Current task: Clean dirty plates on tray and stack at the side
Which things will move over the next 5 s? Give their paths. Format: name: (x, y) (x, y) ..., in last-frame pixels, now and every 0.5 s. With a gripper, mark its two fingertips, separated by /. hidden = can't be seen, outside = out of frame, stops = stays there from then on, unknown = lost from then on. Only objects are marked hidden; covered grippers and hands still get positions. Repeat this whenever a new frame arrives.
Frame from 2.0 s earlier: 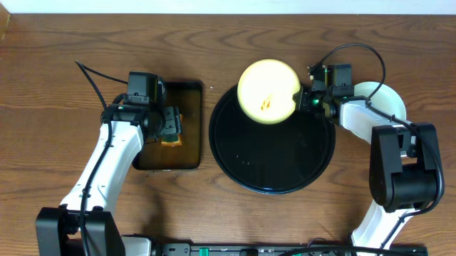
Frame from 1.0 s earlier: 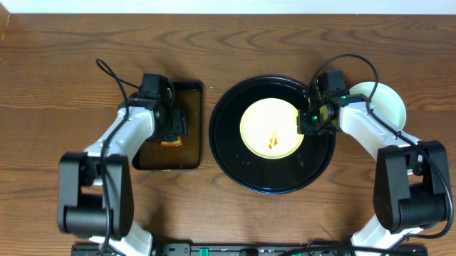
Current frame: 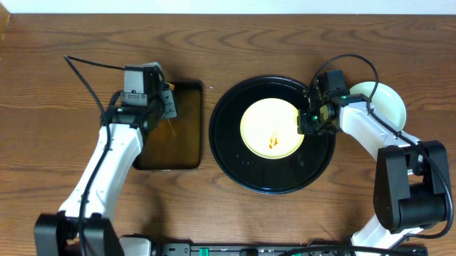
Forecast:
yellow plate: (272, 128) (272, 128) (272, 129) (271, 130) (269, 133) (264, 138) (261, 142) stops
green and orange sponge: (164, 100) (154, 87) (162, 95) (171, 103) (193, 114) (235, 130) (269, 142) (266, 143) (264, 144) (254, 135) (250, 137)
robot's left gripper: (162, 99)/(163, 99) (152, 85)/(153, 85) (154, 90)/(156, 90) (170, 124)/(171, 123) (189, 110)/(191, 110) (260, 130)/(262, 130) (272, 146)/(273, 146) (242, 138)/(243, 138) (262, 145)/(264, 145) (267, 144)/(269, 144) (249, 143)/(250, 143)
robot's right gripper: (302, 127)/(302, 127) (302, 127)/(302, 127) (302, 127)/(302, 127) (302, 127)/(302, 127) (292, 134)/(292, 134) (289, 137)/(289, 137) stops

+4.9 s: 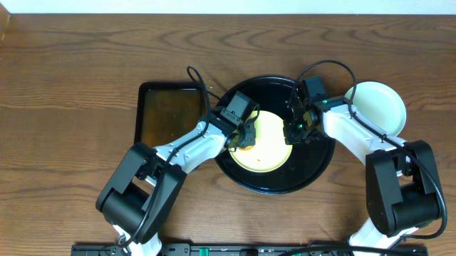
yellow plate: (261, 142) (261, 142) (261, 142) (260, 142) (254, 139) (257, 130) (275, 121) (288, 127) (295, 121) (317, 117) (342, 114)
green and orange sponge: (246, 134) (264, 146) (246, 135) (199, 120) (185, 118) (185, 118) (185, 118) (185, 118) (185, 118) (182, 118) (178, 117)
robot's left gripper: (244, 137)/(246, 137) (268, 153)/(270, 153) (234, 136)/(236, 136) (191, 118)/(193, 118) (179, 118)/(180, 117) (178, 118)/(181, 118) (178, 118)/(181, 118) (178, 118)/(181, 118) (178, 118)/(181, 118) (178, 118)/(181, 118) (182, 112)/(184, 112)
robot's right gripper: (289, 138)/(289, 138) (289, 138)/(289, 138) (289, 138)/(289, 138) (286, 138)/(292, 137) (278, 133)/(278, 133) (285, 118)/(285, 118) (310, 101)/(310, 101) (307, 113)/(307, 113) (305, 98)/(305, 98) (320, 91)/(320, 91) (419, 105)/(419, 105)

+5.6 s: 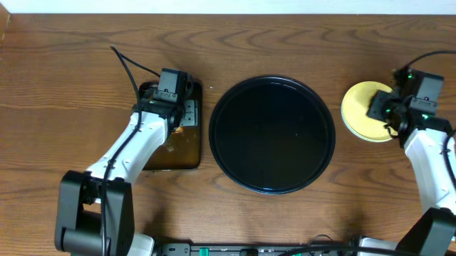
robot's left gripper: (167, 111)/(190, 112) (155, 139)/(183, 138) (144, 152)/(174, 152) (140, 154)/(171, 154) (140, 154)/(171, 154) (140, 154)/(171, 154) (140, 154)/(171, 154) (140, 154)/(171, 154) (134, 157)/(165, 155) (121, 148)/(151, 143) (127, 147)/(155, 143)
robot's right gripper: (372, 100)/(385, 104) (319, 131)/(350, 134) (317, 140)/(354, 135) (321, 140)/(359, 135) (332, 137)/(372, 133) (339, 138)/(384, 134) (331, 147)/(371, 144) stops

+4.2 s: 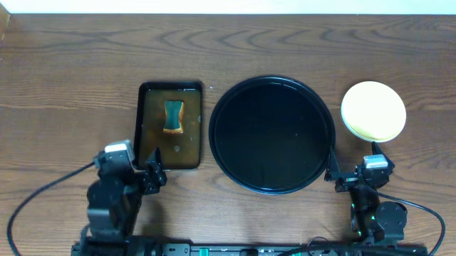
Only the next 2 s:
robot's left gripper: (125, 153)/(155, 149) (119, 140)/(149, 137) (127, 148)/(156, 144) stops

